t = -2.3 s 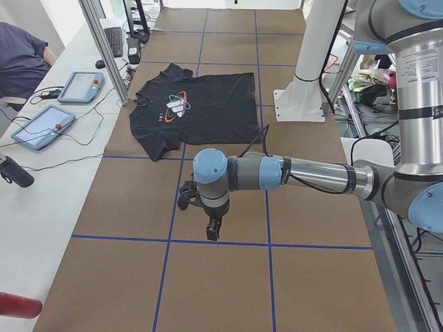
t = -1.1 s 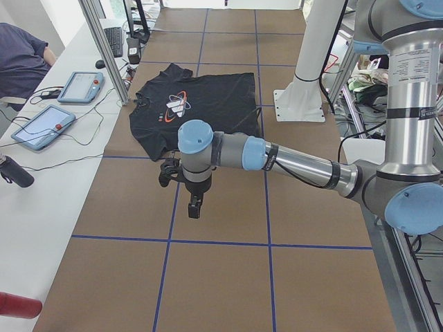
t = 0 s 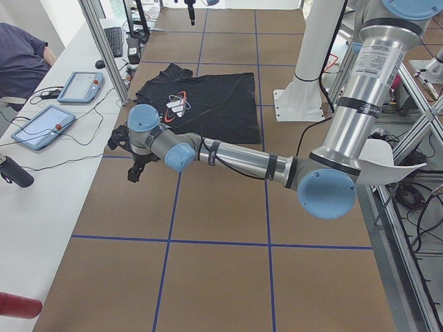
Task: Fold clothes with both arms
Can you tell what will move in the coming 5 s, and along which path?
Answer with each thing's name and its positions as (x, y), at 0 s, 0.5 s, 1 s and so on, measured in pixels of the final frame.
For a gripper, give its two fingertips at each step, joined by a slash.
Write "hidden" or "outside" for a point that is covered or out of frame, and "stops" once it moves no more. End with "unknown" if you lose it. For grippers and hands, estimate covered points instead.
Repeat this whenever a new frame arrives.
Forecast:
robot's left gripper: (137, 178)/(149, 160) (151, 163)/(163, 146) (155, 161)/(166, 145) stops
robot's right gripper: (193, 25)/(192, 19) (184, 48)/(183, 42) (175, 59)/(175, 53) (173, 63)/(173, 58) (174, 66)/(174, 62) (173, 65)/(173, 63) (171, 62)/(171, 62) (168, 63)/(168, 63) (169, 74)/(169, 74) (169, 84)/(169, 84) (167, 87)/(167, 87)

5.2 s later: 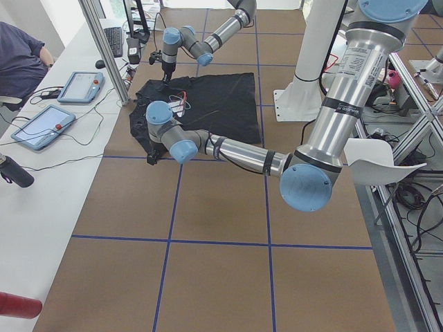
robot's left gripper: (155, 162)/(166, 145) (156, 162)/(166, 146) (155, 161)/(162, 145) (158, 161)/(162, 145) (156, 163)/(157, 149) (155, 161)/(155, 151) (155, 160)/(156, 151) (154, 161)/(155, 153) (154, 161)/(155, 154) stops
robot's right gripper: (167, 87)/(167, 87) (167, 88)/(168, 86) (164, 82)/(168, 74) (170, 68)/(171, 59) (179, 51)/(178, 44) stops

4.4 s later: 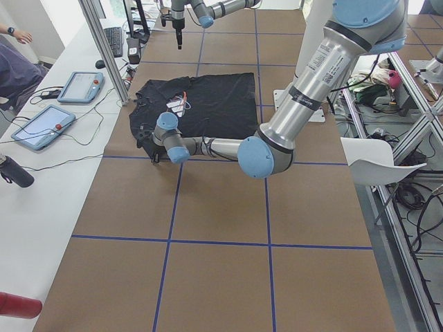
robot's left gripper: (154, 161)/(154, 154) (154, 160)/(155, 156) (154, 157)/(154, 157) (152, 147)/(152, 147) (152, 120)/(152, 120) (162, 108)/(162, 108) (161, 107)/(161, 107) (167, 110)/(167, 98) (189, 117)/(191, 102) (213, 130)/(215, 115) (238, 140)/(240, 125)
robot's right gripper: (180, 49)/(179, 41) (180, 49)/(179, 41) (180, 49)/(179, 41) (180, 49)/(179, 41) (180, 48)/(179, 41) (180, 48)/(179, 41) (180, 49)/(179, 41) (181, 50)/(181, 43) (201, 56)/(201, 50) (228, 59)/(228, 52) (247, 59)/(247, 51)

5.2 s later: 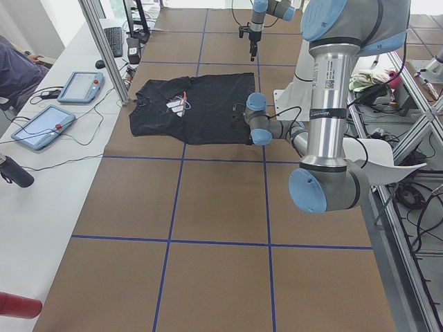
robot's left gripper: (247, 142)/(248, 127) (255, 143)/(256, 129) (257, 143)/(257, 133) (258, 144)/(258, 135) (259, 139)/(259, 138) (258, 138)/(258, 138) (259, 135)/(259, 135) (258, 134)/(258, 133) stops
robot's right gripper: (252, 60)/(251, 53) (254, 59)/(253, 52) (254, 59)/(253, 52) (254, 59)/(253, 52) (254, 59)/(253, 52) (254, 60)/(253, 53) (255, 61)/(254, 54) (256, 66)/(255, 59) (255, 76)/(254, 70) (253, 76)/(253, 71) (253, 75)/(252, 73)

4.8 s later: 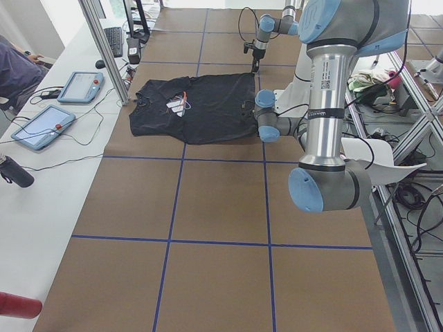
black printed T-shirt: (197, 108) (203, 106) (208, 104) (214, 102) (212, 104) (209, 105) (206, 105) (202, 105) (199, 104) (196, 105) (195, 105)
robot's left gripper: (258, 132)/(258, 131) (258, 132)/(258, 131) (264, 123)/(264, 122) (279, 104)/(279, 104) (273, 103)/(273, 103) (236, 109)/(236, 108) (210, 101)/(210, 101) (196, 103)/(196, 103) (185, 107)/(185, 107) (174, 112)/(174, 112) (165, 120)/(165, 120)
robot's right gripper: (253, 76)/(252, 73) (253, 74)/(253, 74) (260, 68)/(260, 67) (275, 57)/(274, 57) (277, 51)/(277, 51) (255, 56)/(255, 56) (238, 51)/(238, 51) (221, 47)/(221, 47) (198, 51)/(199, 51) (185, 51)/(185, 51) (179, 53)/(179, 53)

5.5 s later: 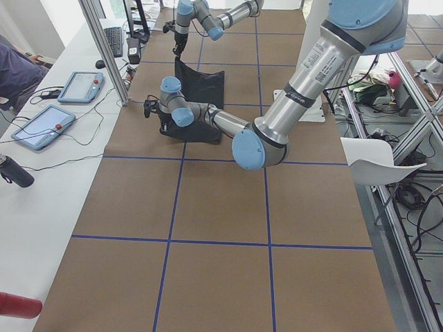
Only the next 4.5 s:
robot's left gripper: (164, 132)/(164, 132) (166, 133)/(166, 133) (166, 131)/(166, 131) (175, 137)/(180, 126) (186, 141)/(191, 126) (207, 144)/(210, 128) (215, 143)/(217, 130) (217, 141)/(218, 132) (218, 135)/(218, 134) (215, 140)/(215, 139)
robot's right gripper: (179, 59)/(179, 59) (181, 63)/(181, 63) (180, 63)/(182, 60) (181, 57)/(185, 51) (184, 56)/(188, 49) (186, 56)/(189, 49) stops

